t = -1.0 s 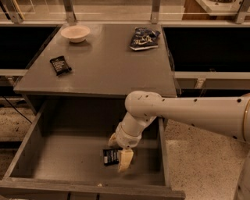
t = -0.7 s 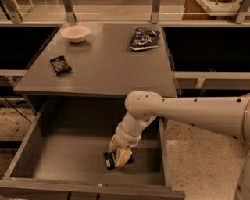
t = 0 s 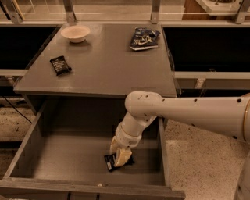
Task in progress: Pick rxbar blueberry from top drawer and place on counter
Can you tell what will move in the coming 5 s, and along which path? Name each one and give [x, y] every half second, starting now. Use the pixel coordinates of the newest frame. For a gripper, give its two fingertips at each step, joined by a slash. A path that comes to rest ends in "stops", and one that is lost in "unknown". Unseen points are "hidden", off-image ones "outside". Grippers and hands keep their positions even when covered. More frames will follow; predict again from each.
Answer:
dark blue rxbar blueberry snack bar: [119, 161] [119, 161] [119, 158] [119, 153] [119, 149] [127, 140] [139, 132] [139, 124] [139, 116] [139, 107] [140, 98]
white robot gripper with tan fingers: [118, 166]/[112, 155] [118, 166]/[113, 154] [118, 163]/[113, 151] [117, 159]/[112, 147] [117, 154]/[112, 143] [125, 146]/[119, 135] [137, 139]/[132, 127] [137, 132]/[131, 119] [136, 124]/[131, 112] [136, 115]/[132, 103] [137, 105]/[133, 93]

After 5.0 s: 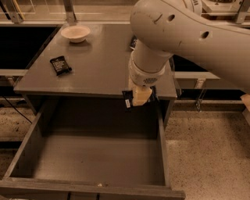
dark blue rxbar blueberry snack bar: [140, 98] [138, 97] [132, 93] [127, 90] [126, 86] [131, 78] [130, 77] [127, 79] [127, 81] [126, 80] [125, 79]
white robot gripper with tan fingers: [137, 105]/[133, 93] [135, 104]/[131, 92] [129, 101]/[125, 90] [124, 97]/[120, 86] [124, 94]/[119, 83] [129, 85]/[123, 75] [128, 84]/[123, 73] [126, 86]/[120, 75] [125, 87]/[120, 77] [124, 87]/[119, 76] [123, 86]/[118, 75]

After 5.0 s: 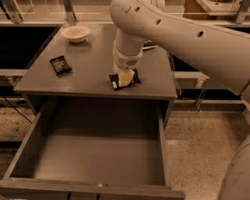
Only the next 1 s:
white robot gripper with tan fingers: [123, 86]/[118, 75] [125, 89]/[116, 69] [130, 98]/[113, 58]

